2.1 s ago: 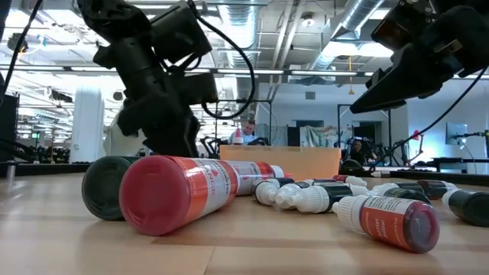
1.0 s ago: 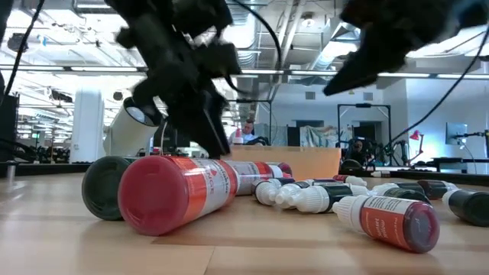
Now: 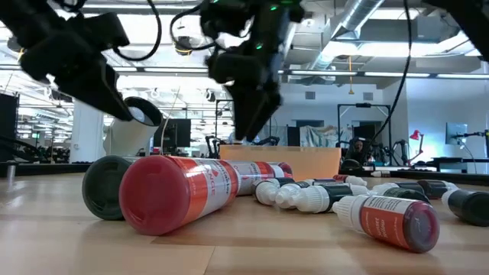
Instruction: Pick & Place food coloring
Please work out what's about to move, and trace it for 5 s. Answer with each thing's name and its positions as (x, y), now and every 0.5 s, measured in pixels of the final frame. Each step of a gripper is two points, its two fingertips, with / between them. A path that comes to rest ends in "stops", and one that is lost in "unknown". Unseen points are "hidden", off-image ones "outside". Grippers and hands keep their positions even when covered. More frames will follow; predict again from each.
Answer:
pink food coloring bottle: (266, 173) (266, 173) (267, 173) (274, 173) (280, 173) (280, 173) (280, 173) (280, 173) (271, 168) (247, 147) (233, 109)
robot's left gripper: (132, 122)/(127, 122) (127, 129)/(123, 130) (132, 124)/(128, 124) (133, 124)/(129, 124) (138, 119)/(134, 118) (140, 117)/(137, 115) stops
robot's right gripper: (239, 141)/(248, 142) (234, 166)/(244, 166) (237, 169)/(247, 168) (249, 175)/(257, 174) (261, 185)/(262, 182) (268, 185)/(266, 182) (258, 185)/(254, 183) (263, 184)/(260, 183) (259, 182)/(256, 180) (229, 149)/(228, 150) (216, 112)/(216, 115)

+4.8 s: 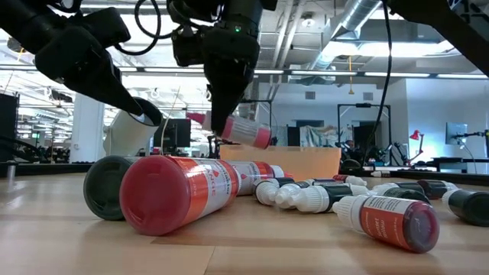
pink food coloring bottle: (234, 129) (231, 78) (244, 19) (278, 26) (298, 59) (292, 86) (270, 113) (260, 133) (260, 135) (259, 144) (256, 151)
robot's left gripper: (143, 114)/(141, 112) (137, 115)/(134, 112) (133, 113)/(130, 109) (135, 107)/(132, 103) (143, 97)/(142, 93) (152, 82)/(154, 78) stops
robot's right gripper: (218, 130)/(217, 132) (213, 70)/(213, 76) (227, 6)/(226, 16) (263, 7)/(262, 17) (291, 46)/(292, 53) (283, 69)/(286, 76) (260, 102)/(266, 107) (252, 119)/(260, 123) (251, 122)/(259, 125) (249, 135)/(258, 139) (248, 135)/(257, 138)

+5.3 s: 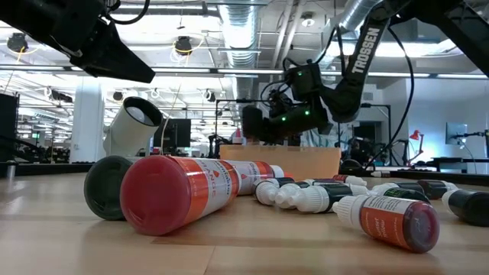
robot's left gripper: (153, 80)/(155, 76) (153, 80)/(155, 76) (153, 80)/(155, 76) (153, 80)/(155, 76) (153, 80)/(154, 76) (153, 80)/(154, 76) (153, 80)/(155, 76) (153, 80)/(154, 76) (153, 82)/(153, 77) (148, 86)/(144, 77) (164, 91)/(151, 77)
robot's right gripper: (243, 135)/(253, 138) (244, 136)/(253, 139) (244, 136)/(254, 139) (244, 136)/(254, 138) (243, 132)/(254, 134) (247, 135)/(256, 136) (246, 134)/(256, 136) (242, 127)/(252, 129) (244, 79)/(254, 81) (270, 84)/(267, 87) (283, 110)/(268, 111)

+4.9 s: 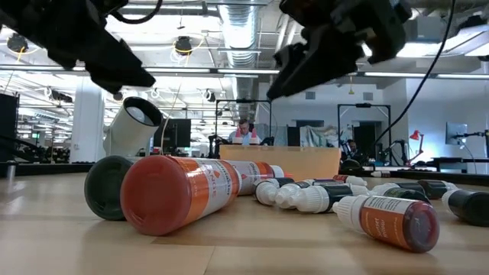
red food coloring bottle: (246, 178) (246, 178) (260, 177) (270, 177) (263, 176) (261, 176) (264, 176) (264, 176) (261, 176) (254, 176) (245, 176)
robot's left gripper: (157, 83)/(144, 68) (169, 130)/(154, 120) (171, 133)/(158, 125) (178, 132)/(168, 126) (222, 117)/(223, 112) (242, 105)/(241, 104) (253, 92)/(254, 85) (286, 132)/(291, 127) (286, 170)/(292, 171) (273, 174)/(279, 172) (271, 184)/(276, 185)
robot's right gripper: (283, 99)/(270, 101) (260, 142)/(245, 138) (270, 174)/(256, 169) (282, 180)/(269, 176) (262, 166)/(252, 163) (274, 133)/(264, 133) (331, 109)/(322, 110) (351, 75)/(344, 80) (355, 73)/(347, 77) stops

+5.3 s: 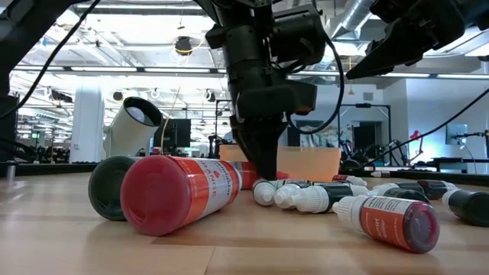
red food coloring bottle: (240, 176) (240, 174) (286, 153) (300, 141) (292, 108) (281, 93) (276, 114) (274, 136) (273, 149) (270, 151) (261, 150)
robot's left gripper: (267, 185)/(270, 186) (272, 179)/(274, 181) (332, 142)/(336, 143) (339, 134)/(344, 136) (321, 91)/(325, 90) (289, 55)/(293, 49) (278, 86)/(283, 80) (283, 110)/(290, 105) (283, 127)/(291, 124) (282, 130)/(290, 127) (273, 147)/(284, 147)
robot's right gripper: (355, 71)/(347, 77) (355, 71)/(347, 77) (358, 77)/(350, 82) (363, 76)/(353, 81) (366, 80)/(356, 85) (358, 69)/(349, 75) (327, 75)/(321, 80) (317, 88)/(313, 92) (315, 92)/(311, 96) stops

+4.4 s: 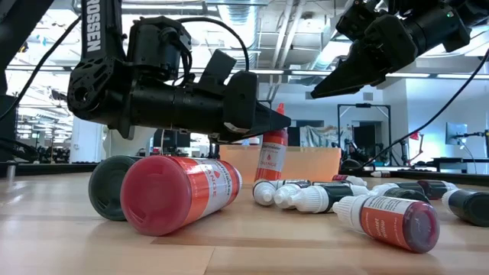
red food coloring bottle: (272, 151) (263, 150) (256, 150) (255, 149) (255, 149) (253, 149) (253, 149) (253, 149) (256, 135) (250, 108) (239, 115)
robot's left gripper: (282, 128)/(290, 125) (274, 150)/(285, 150) (257, 133)/(267, 131) (256, 138)/(265, 137) (255, 138)/(264, 137) (253, 139)/(263, 137) (253, 129)/(263, 128) (255, 129)/(262, 128) (257, 114)/(264, 112) (250, 78)/(257, 75) (239, 94)/(246, 93)
robot's right gripper: (315, 92)/(311, 96) (316, 92)/(311, 96) (313, 88)/(309, 93) (298, 108)/(294, 111) (302, 106)/(298, 109) (302, 106)/(298, 109) (304, 110)/(299, 112) stops

